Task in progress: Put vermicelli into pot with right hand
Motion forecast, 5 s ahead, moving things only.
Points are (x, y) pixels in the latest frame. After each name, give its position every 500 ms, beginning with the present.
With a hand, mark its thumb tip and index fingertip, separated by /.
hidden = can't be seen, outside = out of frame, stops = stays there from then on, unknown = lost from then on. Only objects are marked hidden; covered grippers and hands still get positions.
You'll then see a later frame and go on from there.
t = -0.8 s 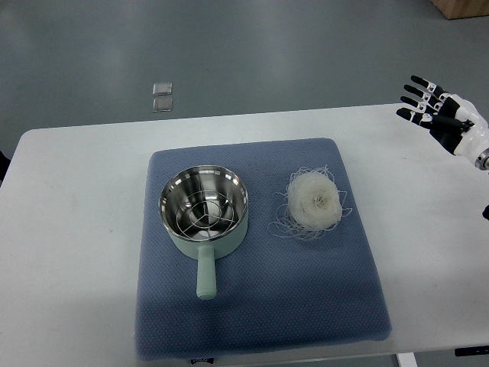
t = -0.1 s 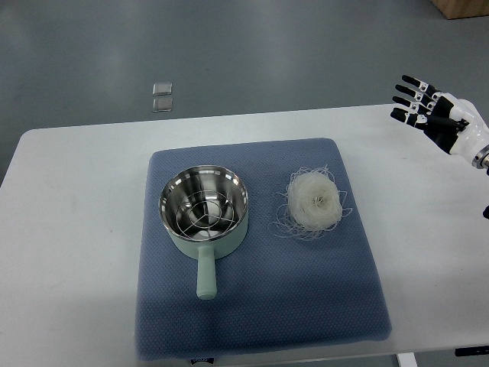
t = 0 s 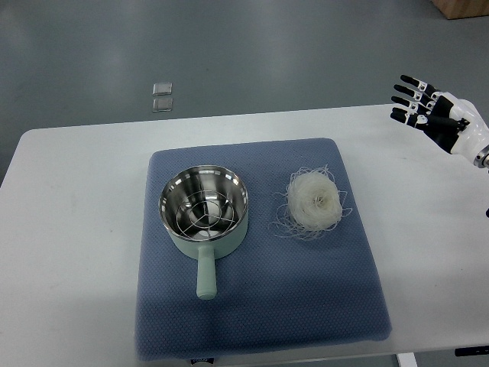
white vermicelli bundle: (314, 202) (314, 202) (314, 202) (314, 202) (314, 202) (310, 206) (306, 208) (298, 162) (231, 106) (194, 182) (200, 201)
white and black robot hand: (416, 119)/(401, 77) (381, 141)/(368, 90) (350, 163)/(336, 107) (338, 192)/(307, 142) (332, 213)/(291, 170) (327, 221)/(291, 188) (315, 215)/(291, 194) (304, 164)/(289, 139) (241, 108)/(224, 70) (203, 180)/(176, 150) (219, 186)/(173, 157)

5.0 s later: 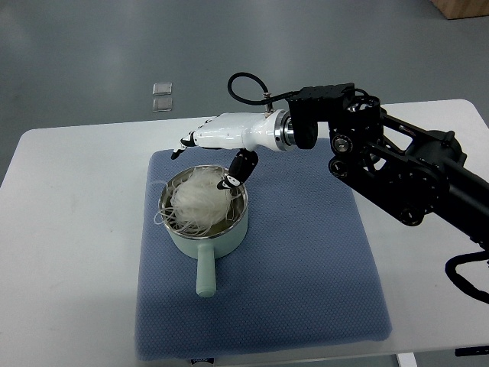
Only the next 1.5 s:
white and black robot hand: (219, 187)/(172, 158) (268, 159)/(239, 126) (317, 131)/(306, 95) (347, 114)/(346, 76)

